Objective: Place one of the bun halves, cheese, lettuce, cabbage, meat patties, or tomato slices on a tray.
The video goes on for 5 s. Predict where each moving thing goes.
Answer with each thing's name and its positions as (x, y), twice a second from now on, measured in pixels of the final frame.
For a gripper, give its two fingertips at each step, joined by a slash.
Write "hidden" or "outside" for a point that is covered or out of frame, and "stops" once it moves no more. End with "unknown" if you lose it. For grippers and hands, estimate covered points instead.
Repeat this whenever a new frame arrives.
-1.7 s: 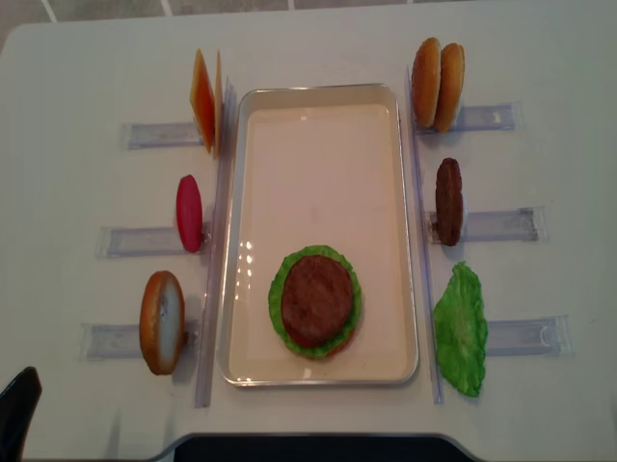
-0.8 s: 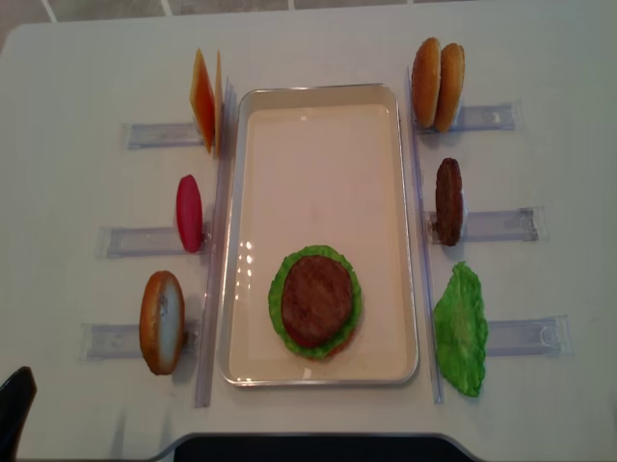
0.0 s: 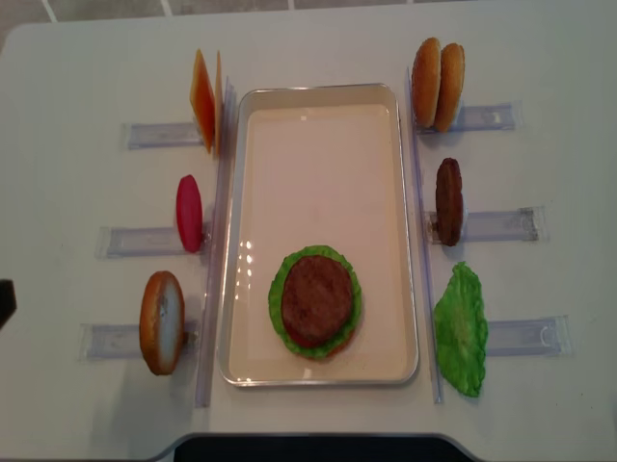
black robot gripper: (0, 285)/(11, 281) (9, 185)/(35, 179) (17, 84)/(59, 77) (33, 25)/(81, 17) (56, 17)/(101, 11) (127, 40)/(169, 34) (172, 62)/(213, 55) (184, 64)/(225, 56) (198, 78)/(237, 71) (205, 88)/(242, 84) (208, 88)/(236, 87)

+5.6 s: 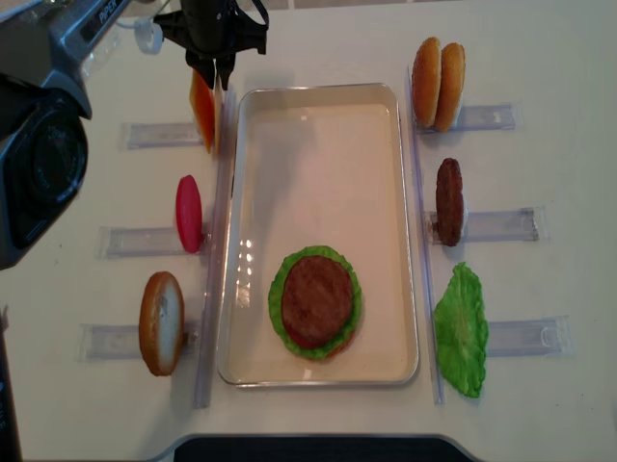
orange cheese slice: (218, 104) (213, 92) (208, 80) (210, 78) (215, 79) (231, 94) (297, 166) (332, 220) (334, 263) (326, 279) (318, 283)
black robot gripper: (212, 90)/(225, 90) (208, 69)/(217, 69) (203, 48)/(210, 48) (203, 49)/(209, 48) (204, 57)/(210, 55) (218, 77)/(224, 75) (283, 152)/(288, 149) (318, 205)/(323, 202) (321, 244)/(327, 243) (315, 260)/(321, 258) (307, 263)/(313, 262)

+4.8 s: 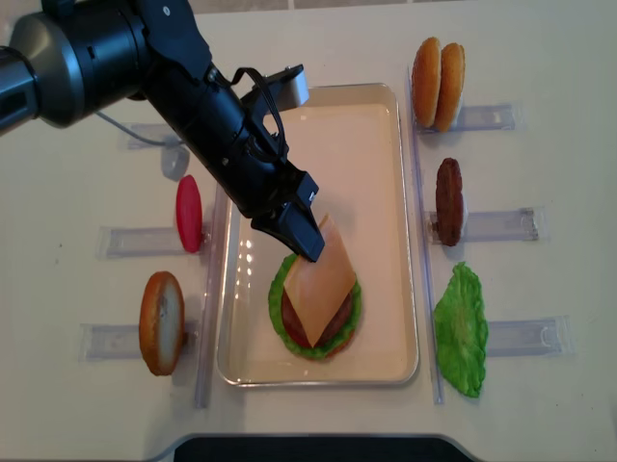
orange cheese slice: (320, 281) (317, 284) (314, 287) (307, 291) (301, 296) stops
black robot gripper: (309, 262)/(315, 260) (305, 265)/(311, 264) (300, 267)/(306, 266) (294, 270)/(305, 271) (269, 270)/(304, 275) (251, 248)/(295, 255) (236, 223)/(284, 232) (206, 197)/(257, 211) (104, 144)/(161, 149) (32, 137)/(93, 133) (15, 214)/(67, 209)

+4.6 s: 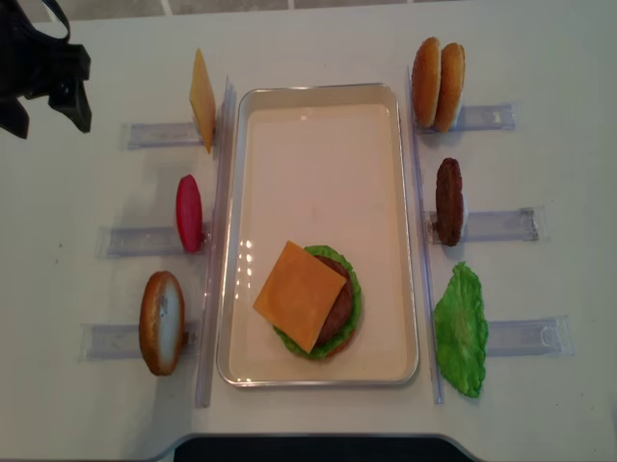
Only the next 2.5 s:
black robot gripper: (24, 138)/(86, 132) (13, 224)/(64, 220) (3, 310)/(43, 307) (0, 369)/(41, 366) (0, 372)/(32, 370) (0, 372)/(29, 370)

